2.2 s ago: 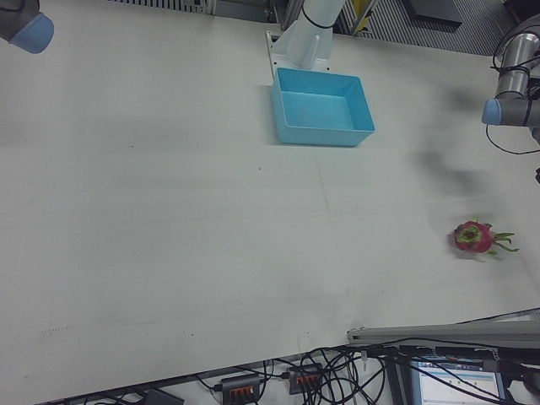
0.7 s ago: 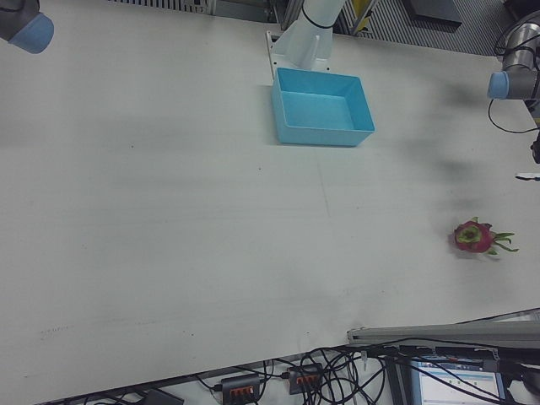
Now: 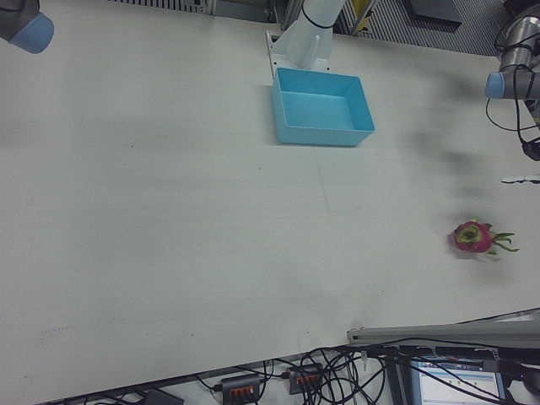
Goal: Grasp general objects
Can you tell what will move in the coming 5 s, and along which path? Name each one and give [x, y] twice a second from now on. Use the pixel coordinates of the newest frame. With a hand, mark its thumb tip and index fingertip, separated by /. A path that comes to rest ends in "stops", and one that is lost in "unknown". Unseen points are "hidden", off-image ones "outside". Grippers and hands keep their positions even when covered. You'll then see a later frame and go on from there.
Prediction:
robot hand: [501, 181]/[538, 236] [474, 193]/[516, 250] [462, 202]/[507, 259] [463, 208]/[511, 265] [465, 213]/[516, 271] [464, 213]/[515, 273] [463, 212]/[513, 274] [461, 211]/[511, 275] [457, 211]/[511, 270] [454, 211]/[511, 266] [452, 212]/[513, 264]

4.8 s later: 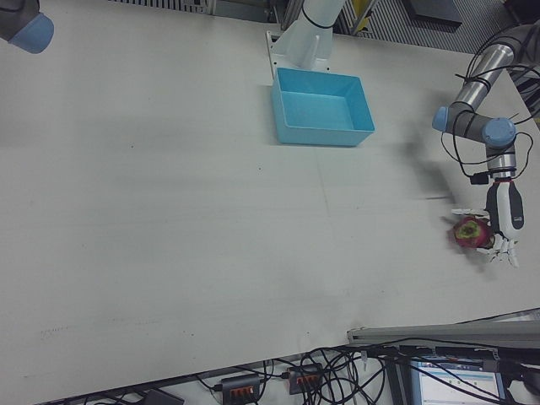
dragon fruit: [476, 234] [476, 233] [476, 232] [477, 231] [477, 230] [485, 219] [496, 202] [485, 188] [454, 163] [425, 134] [403, 104]
robot hand: [451, 211]/[511, 264] [452, 213]/[514, 264] [453, 214]/[514, 262] [453, 214]/[506, 256] [452, 213]/[497, 250] [459, 200]/[496, 238] [468, 177]/[497, 222] [462, 157]/[480, 207] [444, 128]/[444, 174] [427, 99]/[412, 140] [412, 72]/[388, 106]

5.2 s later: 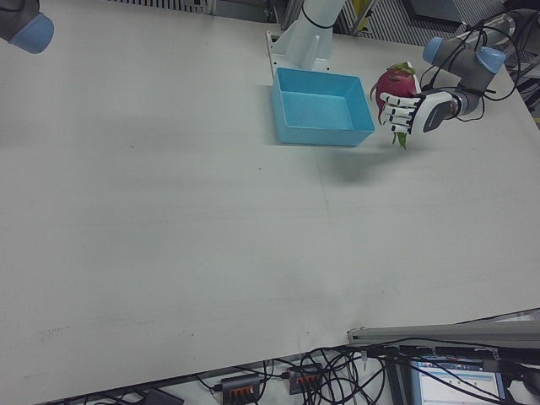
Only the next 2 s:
dragon fruit: [397, 95] [366, 97] [336, 99] [308, 101] [316, 106]
robot hand: [408, 63]/[381, 95] [397, 62]/[373, 89] [387, 61]/[366, 82] [377, 60]/[360, 76] [381, 69]/[367, 84]

